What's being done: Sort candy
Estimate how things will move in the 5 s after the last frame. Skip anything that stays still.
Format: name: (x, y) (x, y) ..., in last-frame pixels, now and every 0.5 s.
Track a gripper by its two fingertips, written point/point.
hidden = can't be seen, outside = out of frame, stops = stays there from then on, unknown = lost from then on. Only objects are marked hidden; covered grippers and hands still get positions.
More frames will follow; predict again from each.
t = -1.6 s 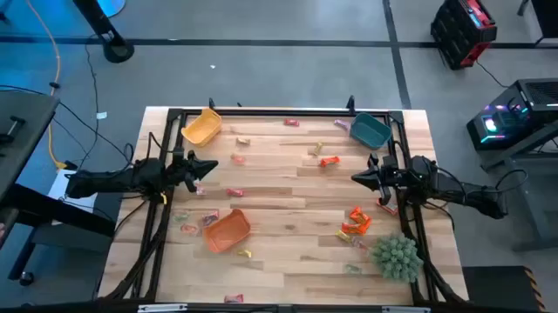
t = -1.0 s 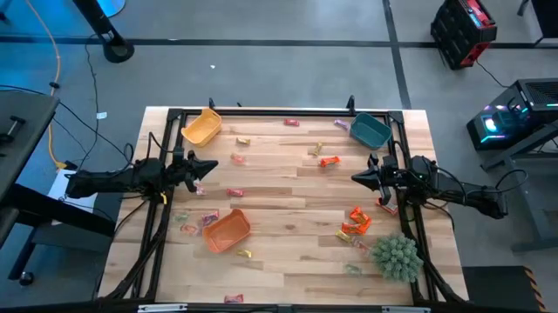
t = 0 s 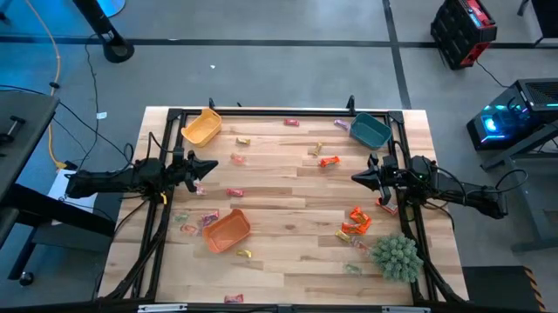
robot's left gripper: (218, 163)/(218, 163) (218, 163)/(218, 163) (201, 132)/(201, 132) (246, 122)/(246, 122) (241, 142)/(243, 146) (237, 151)/(239, 162) (235, 147)/(236, 159) (232, 155)/(232, 156) (208, 120)/(209, 121) (193, 120)/(199, 123) (199, 144)/(207, 148)
robot's right gripper: (351, 178)/(351, 178) (351, 178)/(351, 178) (351, 178)/(351, 178) (386, 124)/(386, 124) (353, 136)/(353, 136) (320, 145)/(322, 143) stops

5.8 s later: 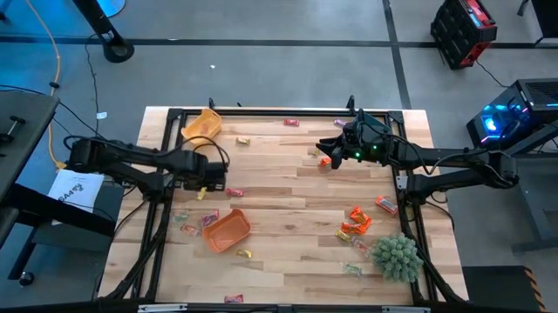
robot's left gripper: (199, 188)/(209, 188) (196, 187)/(203, 187) (216, 155)/(217, 155) (198, 128)/(201, 128) (209, 144)/(215, 145) (193, 198)/(198, 203) (182, 211)/(188, 215) (176, 211)/(180, 217) (179, 216)/(181, 221) (199, 188)/(199, 189) (206, 116)/(207, 117)

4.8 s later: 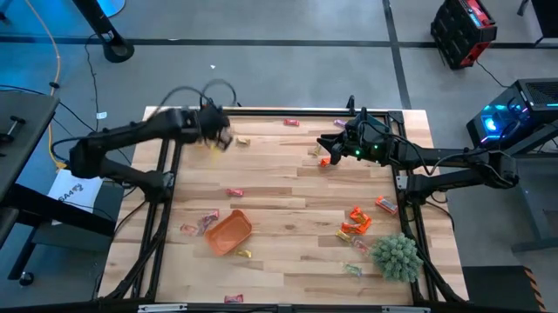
robot's left gripper: (213, 124)/(213, 125) (197, 119)/(200, 121) (199, 147)/(205, 151) (193, 196)/(196, 203) (183, 214)/(186, 224) (182, 221)/(185, 231) (185, 227)/(185, 227) (210, 187)/(210, 187) (208, 125)/(209, 125) (200, 127)/(206, 130) (218, 163)/(224, 167)

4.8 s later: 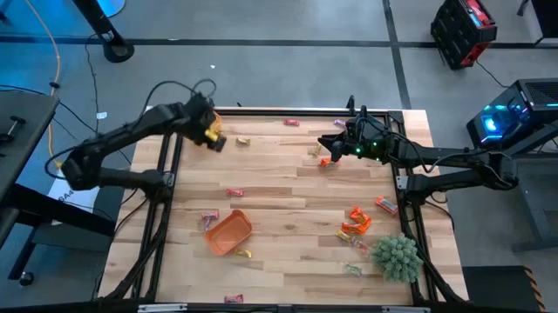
small pink candy bar: (235, 192) (235, 192) hidden hidden (228, 192) hidden (225, 246) stops
purple and pink wrapped candy: (209, 219) (209, 219) (209, 219) (209, 219) (209, 219) hidden hidden hidden (221, 210) (232, 226) (240, 223)
robot's left gripper: (213, 143)/(220, 146) (228, 182)/(231, 190) (233, 186)/(234, 195) (232, 182)/(232, 183) (217, 224)/(217, 224) (218, 224)/(220, 231) (206, 206)/(209, 215) (207, 210)/(210, 219) (208, 206)/(208, 207) (225, 232)/(226, 235) (200, 222)/(206, 229)
robot's right gripper: (318, 139)/(321, 137) (318, 140)/(321, 137) (318, 140)/(321, 137) (318, 140)/(321, 137) (317, 141)/(321, 138) (314, 143)/(315, 141) (313, 144)/(314, 142) (313, 147)/(314, 145) (312, 150)/(313, 147) stops

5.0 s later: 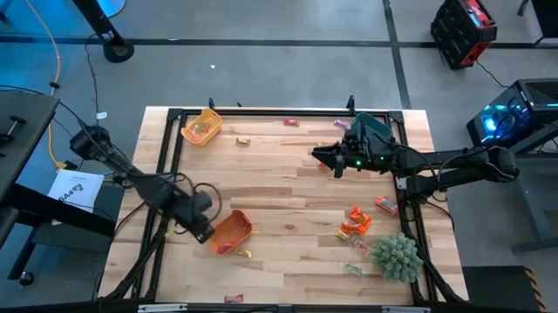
purple and pink wrapped candy: (240, 223) (240, 223) (242, 223) (242, 223) (242, 223) hidden hidden hidden hidden (214, 210) (214, 210)
orange plastic basket: (228, 232) (229, 232) (232, 234) (232, 234) (232, 234) (231, 233) (230, 234) (220, 219) (212, 212) stops
robot's left gripper: (200, 222)/(206, 229) (195, 228)/(202, 232) (201, 234)/(206, 236) (205, 224)/(205, 224) (225, 240)/(226, 242) (244, 239)/(244, 248) (246, 251)/(246, 251) (229, 231)/(229, 231) (244, 255)/(244, 259) (244, 248)/(244, 260) (234, 234)/(234, 236)

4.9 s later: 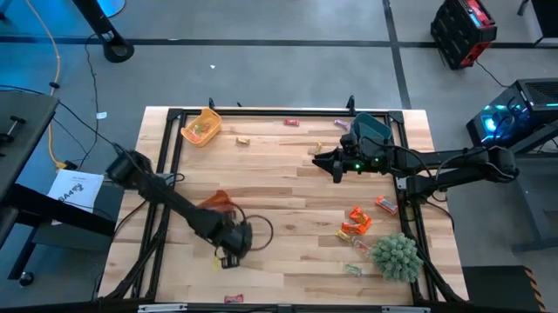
yellow wrapped candy: hidden (212, 204) hidden (207, 222) (207, 222) (207, 222) (207, 222) hidden (207, 222) stops
red and pink candy packet: (234, 298) (234, 298) (234, 298) (234, 298) hidden hidden hidden hidden hidden (221, 212) (221, 212)
robot's left gripper: (237, 243)/(237, 244) (209, 208)/(209, 209) (205, 216)/(211, 225) (230, 278)/(230, 292) (238, 286)/(237, 301) (234, 288)/(233, 303) (233, 268)/(234, 274) (226, 229)/(226, 229) (212, 200)/(212, 201) (215, 195)/(220, 201) (244, 163)/(249, 168)
robot's right gripper: (312, 161)/(314, 158) (312, 160)/(315, 156) (312, 160)/(315, 156) (313, 162)/(316, 158) (316, 168)/(318, 164) (318, 172)/(321, 168) (318, 172)/(321, 168) (318, 171)/(321, 167) (316, 168)/(319, 165) (312, 175)/(311, 172) (322, 168)/(327, 164)

